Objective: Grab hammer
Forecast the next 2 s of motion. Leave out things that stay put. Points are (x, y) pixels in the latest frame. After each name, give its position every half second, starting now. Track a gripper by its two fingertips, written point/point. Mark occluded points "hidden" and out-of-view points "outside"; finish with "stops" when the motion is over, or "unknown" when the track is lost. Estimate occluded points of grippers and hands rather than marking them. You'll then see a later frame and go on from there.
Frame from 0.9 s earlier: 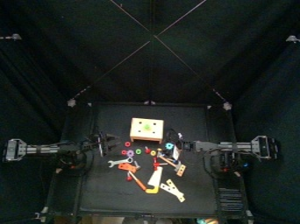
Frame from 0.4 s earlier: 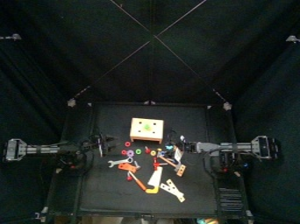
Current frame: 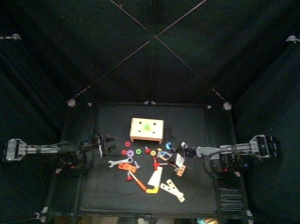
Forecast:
robot's right gripper: (166, 161)/(168, 152) (169, 169)/(172, 160) (169, 170)/(173, 162) (169, 172)/(173, 163) (170, 169)/(174, 162)

